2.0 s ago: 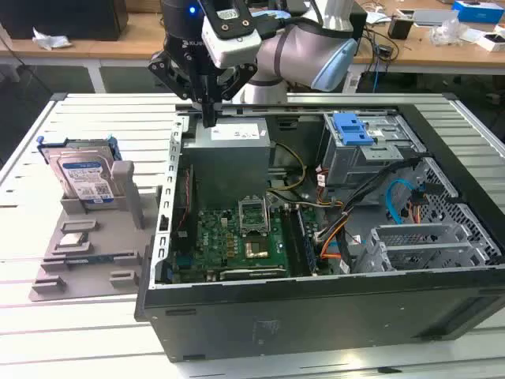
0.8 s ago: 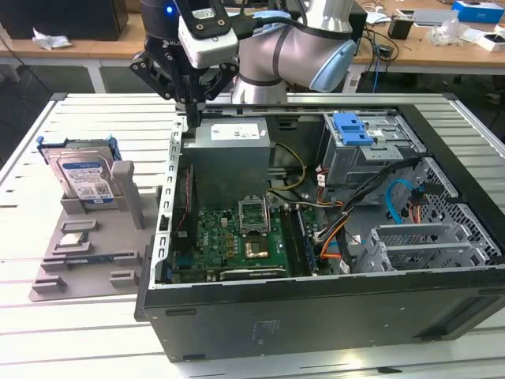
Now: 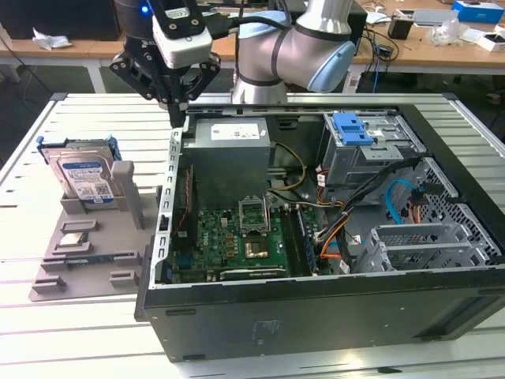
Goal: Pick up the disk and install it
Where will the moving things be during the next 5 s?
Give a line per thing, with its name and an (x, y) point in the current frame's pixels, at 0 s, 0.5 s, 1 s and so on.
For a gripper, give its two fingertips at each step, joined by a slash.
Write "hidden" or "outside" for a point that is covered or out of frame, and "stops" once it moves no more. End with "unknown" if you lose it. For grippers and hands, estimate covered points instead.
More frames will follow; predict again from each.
gripper: (183, 124)/(182, 124) (169, 124)/(168, 124) (161, 124)/(160, 124) (152, 124)/(151, 124) (146, 124)/(145, 124) (140, 124)/(140, 124) (134, 124)/(134, 124) (126, 124)/(125, 124) (117, 124)/(117, 124) (111, 124)/(110, 124) (104, 124)/(103, 124)

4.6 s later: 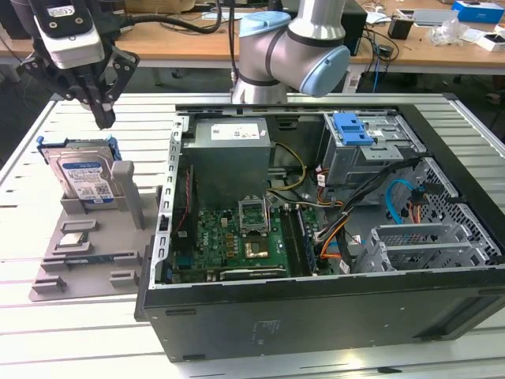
gripper: (109, 124)/(108, 124) (103, 124)/(102, 124) (92, 124)/(92, 124) (81, 124)/(81, 124) (70, 124)/(69, 124) (54, 124)/(54, 124) (43, 124)/(43, 124) (29, 124)/(28, 124) stops

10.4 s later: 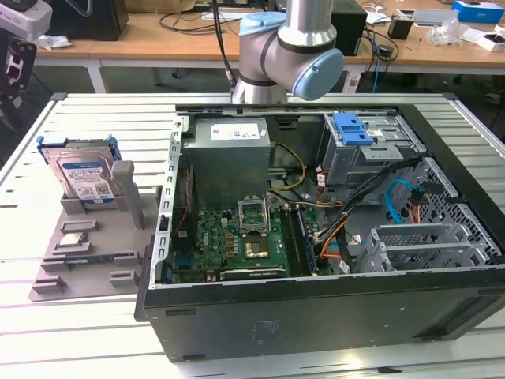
gripper: (18, 124)/(18, 124) (18, 124)/(17, 124) (17, 124)/(17, 125) (16, 125)/(16, 125) (16, 125)/(15, 125) (15, 125)/(15, 125) (15, 125)/(14, 126) (14, 125)/(14, 126) (14, 126)/(14, 126) (18, 119)/(9, 132) (21, 114)/(6, 135)

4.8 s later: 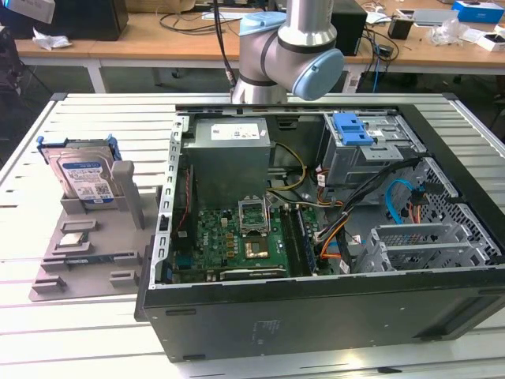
gripper: (20, 114)/(6, 136) (26, 112)/(13, 133) (40, 106)/(28, 126) (45, 106)/(34, 126) (47, 108)/(37, 128) (50, 111)/(40, 131) (53, 119)/(44, 139) (59, 122)/(51, 142) (64, 126)/(57, 145) (67, 134)/(60, 153) (71, 143)/(65, 162)

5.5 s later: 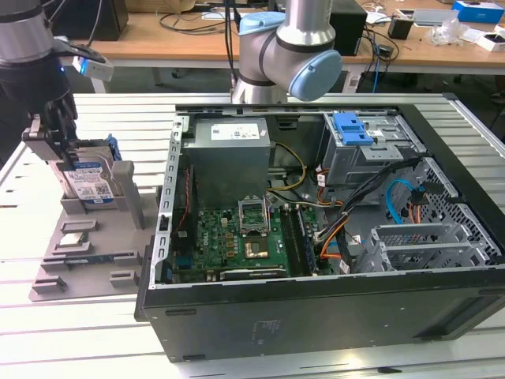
hard disk in blue caddy: (87, 174) (87, 174) (87, 174) (87, 174) (87, 174) (87, 174) (84, 171) (82, 167) (80, 163) (75, 151) (70, 140)
gripper: (73, 148)/(68, 167) (75, 151)/(69, 170) (74, 154)/(70, 169) (74, 156)/(71, 167) (74, 156)/(71, 168) (74, 156)/(71, 168) (72, 151)/(69, 163) (71, 148)/(67, 160) (69, 143)/(65, 155) (65, 128)/(61, 139) (60, 115)/(56, 126)

